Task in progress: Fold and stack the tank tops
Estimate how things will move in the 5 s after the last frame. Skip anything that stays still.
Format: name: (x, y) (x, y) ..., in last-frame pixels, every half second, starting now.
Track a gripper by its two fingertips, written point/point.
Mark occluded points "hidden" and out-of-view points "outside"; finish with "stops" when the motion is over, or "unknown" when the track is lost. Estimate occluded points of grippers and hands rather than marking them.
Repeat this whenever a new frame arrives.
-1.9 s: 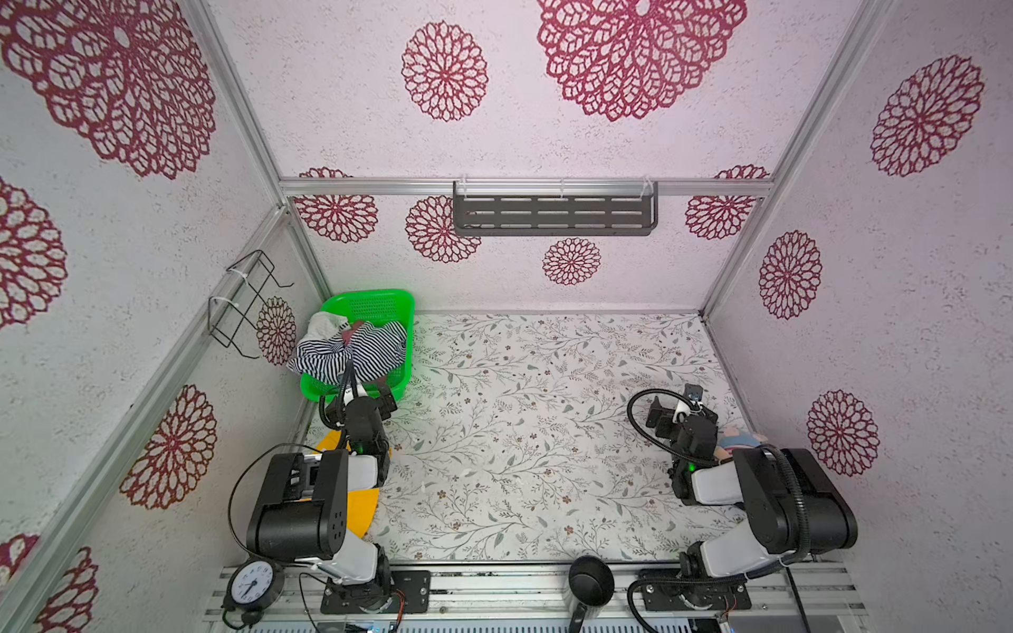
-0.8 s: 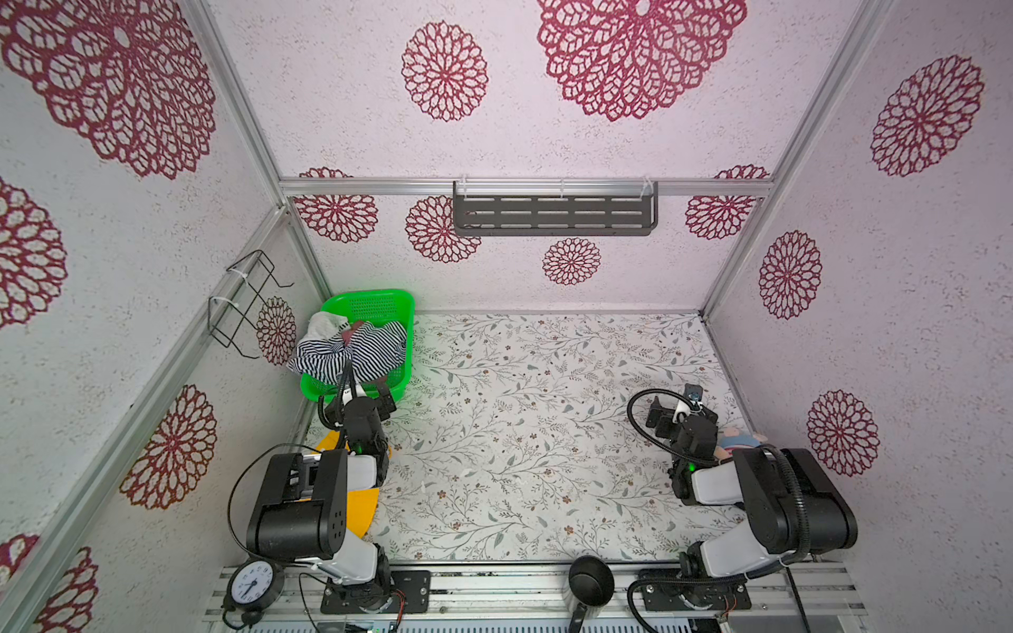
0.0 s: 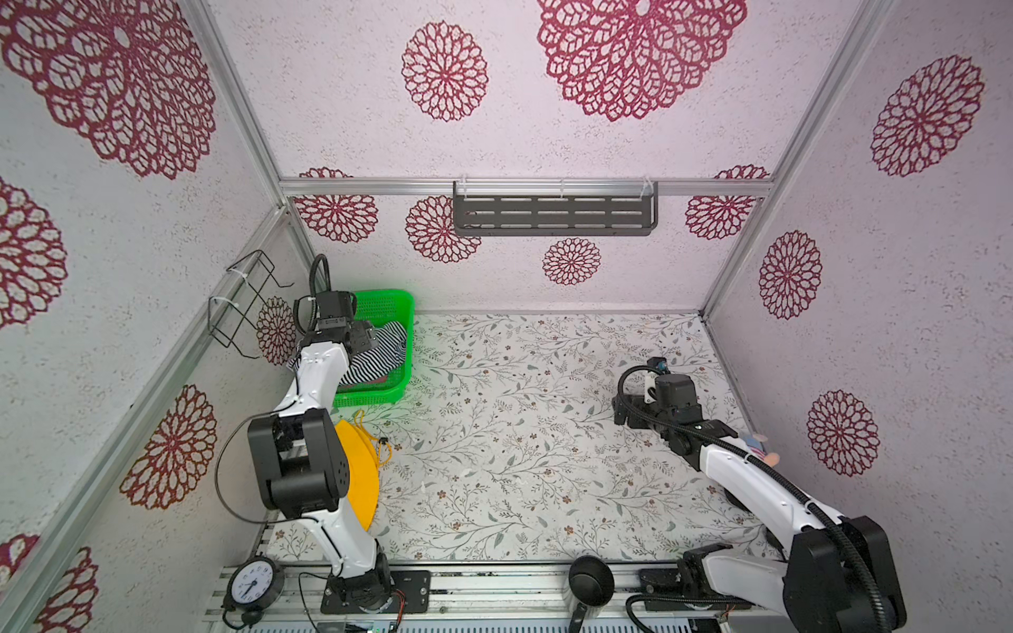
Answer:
navy and white striped tank top: (358, 351) (358, 351) (376, 333) (515, 365) (521, 388) (516, 392) (516, 396) (522, 406) stops
robot's left gripper: (325, 349)/(363, 335) (343, 361)/(350, 358) (385, 287)/(386, 287) (489, 273)/(491, 273) (444, 326)/(471, 329) (482, 374)/(498, 372) (483, 420)/(502, 409) (495, 390)/(497, 389) (480, 400)/(505, 392) (502, 497)/(524, 492) (527, 491)/(528, 490)
robot's right gripper: (614, 401)/(653, 403) (615, 422)/(654, 424) (612, 421)/(650, 423) (616, 400)/(649, 404) (615, 415)/(646, 420) (592, 429)/(606, 431) (575, 431)/(577, 431) (537, 471)/(541, 471) (571, 416)/(595, 419) (588, 396)/(613, 398) (593, 401)/(619, 403)

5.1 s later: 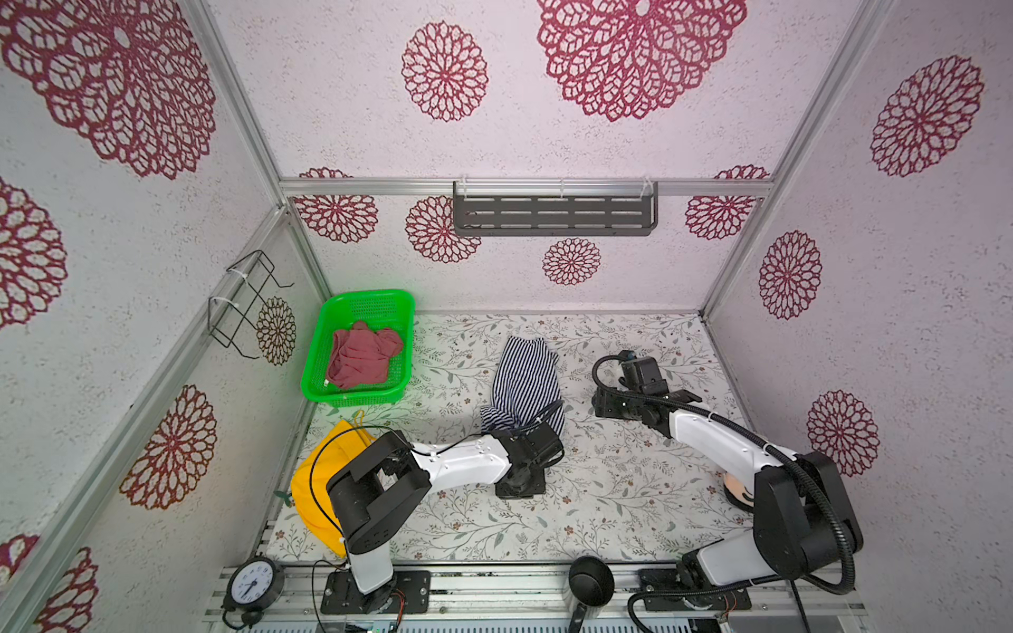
navy and white striped tank top: (522, 410) (515, 409) (513, 411) (513, 411) (513, 411) (522, 409) (533, 413) (508, 389) (506, 358) (509, 346) (512, 322)
robot's left gripper: (526, 490)/(526, 490) (463, 487)/(464, 487) (458, 491)/(475, 483) (476, 488)/(476, 488) (465, 470)/(478, 463) (480, 476)/(481, 476) (478, 440)/(479, 439) (427, 329)/(428, 329) (387, 267)/(387, 267) (412, 284)/(412, 284) (415, 216)/(415, 216)
robot's right gripper: (594, 401)/(619, 403) (586, 406)/(606, 407) (564, 388)/(579, 389) (565, 371)/(581, 372) (565, 373)/(566, 373) (588, 371)/(589, 371) (606, 384)/(607, 384) (616, 322)/(617, 321) (648, 291)/(649, 291) (614, 288)/(615, 288) (617, 229)/(618, 228)

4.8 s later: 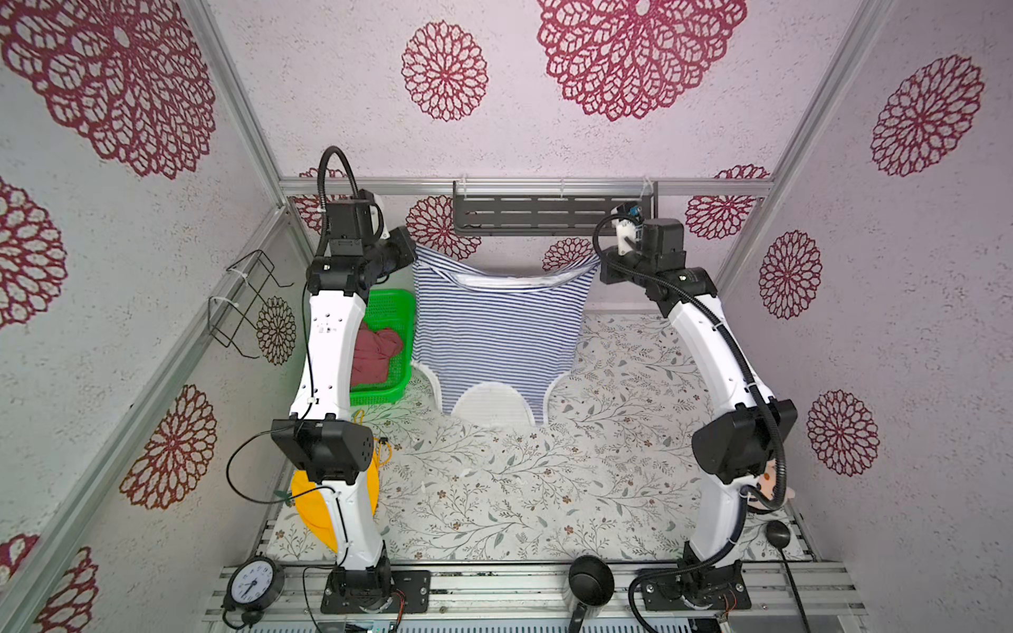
navy and white striped tank top: (500, 332) (525, 310) (529, 409) (527, 433) (527, 434) (533, 432) (545, 437) (546, 438) (547, 438) (545, 437) (544, 419)
robot's left gripper: (415, 243)/(415, 243) (413, 260)/(414, 259) (465, 442)/(467, 442) (436, 422)/(466, 415) (474, 387)/(498, 382) (476, 402)/(491, 397) (480, 452)/(497, 442) (467, 409)/(485, 399) (470, 402)/(487, 392) (467, 398)/(483, 387) (457, 401)/(471, 389)
robot's right gripper: (603, 253)/(604, 253) (638, 268)/(639, 268) (612, 427)/(622, 424) (613, 410)/(632, 409) (585, 454)/(598, 453) (605, 438)/(614, 439) (623, 374)/(638, 376) (593, 435)/(604, 434) (646, 409)/(657, 410) (607, 430)/(622, 430) (615, 409)/(626, 410)

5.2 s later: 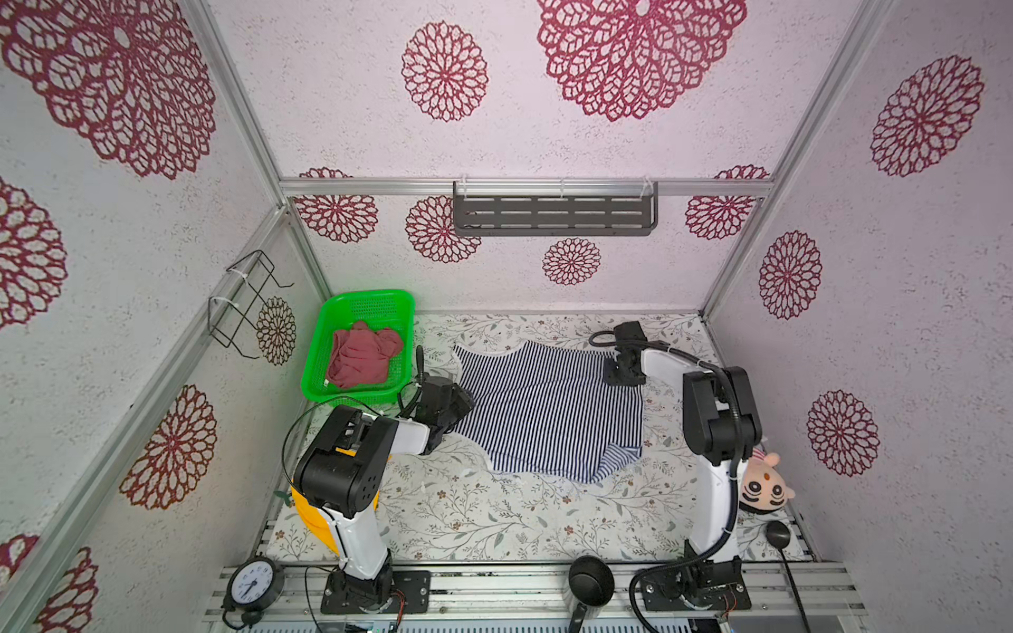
robot's left gripper: (459, 410)/(472, 397) (460, 408)/(477, 395) (459, 418)/(475, 405) (458, 416)/(474, 403) (451, 412)/(467, 399) (450, 410)/(469, 396) (452, 424)/(473, 413) (474, 478)/(491, 469) (486, 482)/(499, 474) (494, 476)/(503, 471) (494, 481)/(508, 473)
robot's right gripper: (611, 378)/(622, 379) (613, 403)/(625, 403) (607, 432)/(624, 430) (623, 447)/(624, 447) (644, 486)/(661, 487) (632, 495)/(643, 496) (632, 494)/(647, 499) (632, 499)/(648, 504) (636, 502)/(647, 507) stops

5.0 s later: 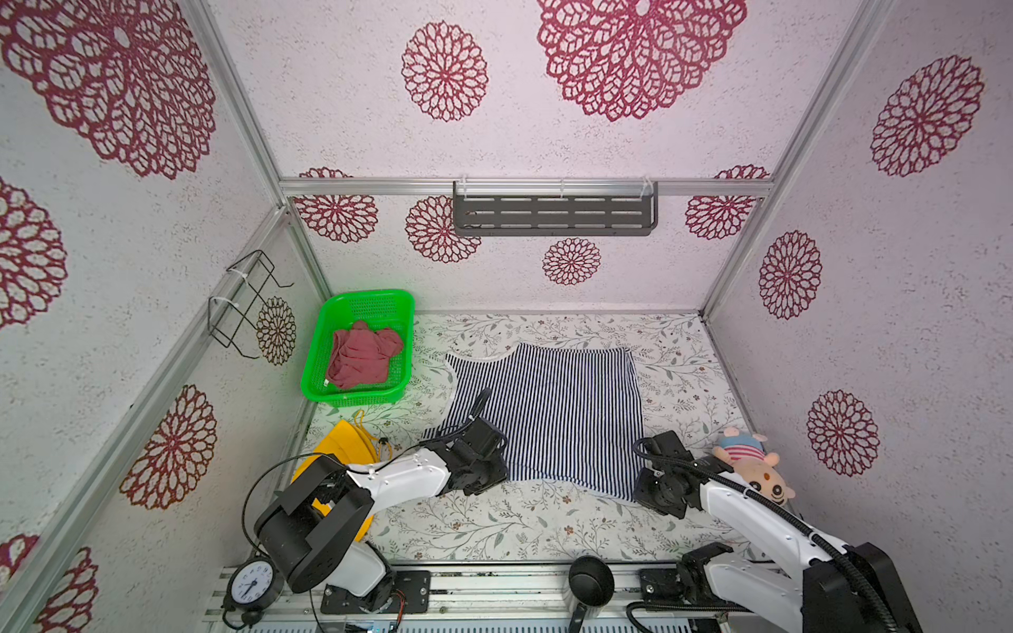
robot's left gripper: (494, 481)/(508, 473) (496, 484)/(510, 477) (500, 481)/(503, 480) (489, 487)/(490, 487) (492, 467)/(493, 467) (493, 448)/(493, 448) (497, 432)/(497, 432) (495, 423)/(495, 423) (496, 417)/(496, 417) (501, 407)/(502, 407) (474, 403)/(496, 403)
robot's right gripper: (642, 499)/(647, 501) (644, 499)/(645, 500) (644, 500)/(645, 501) (646, 495)/(647, 495) (642, 488)/(643, 489) (640, 466)/(640, 466) (640, 451)/(641, 451) (636, 438)/(637, 438) (634, 426)/(635, 426) (641, 424)/(642, 425) (633, 409)/(654, 413)

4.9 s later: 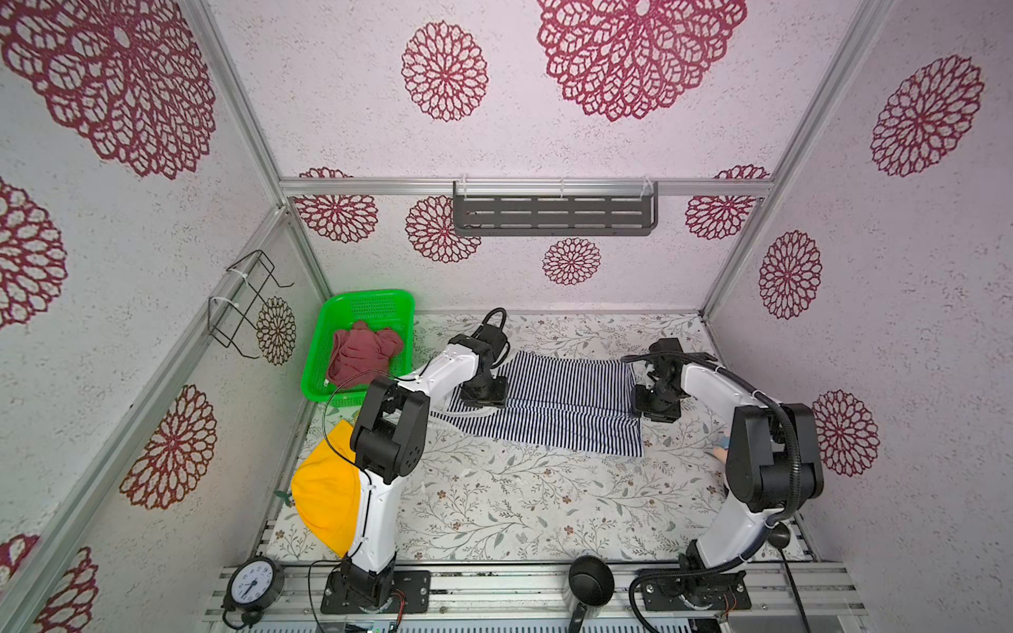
robot's left gripper: (483, 406)/(503, 407) (496, 399)/(515, 397) (497, 403)/(516, 397) (504, 420)/(524, 416) (493, 437)/(512, 431) (485, 456)/(506, 450) (500, 356)/(517, 355) (512, 345)/(532, 345) (514, 359)/(532, 360) (518, 359)/(526, 360) (514, 351)/(527, 351)
robot's right gripper: (631, 415)/(652, 419) (620, 423)/(635, 426) (630, 432)/(642, 435) (610, 435)/(616, 437) (629, 456)/(633, 458) (639, 456)/(648, 459) (640, 396)/(651, 399) (629, 371)/(644, 374) (623, 369)/(638, 372) (630, 370)/(630, 370) (629, 363)/(630, 363)

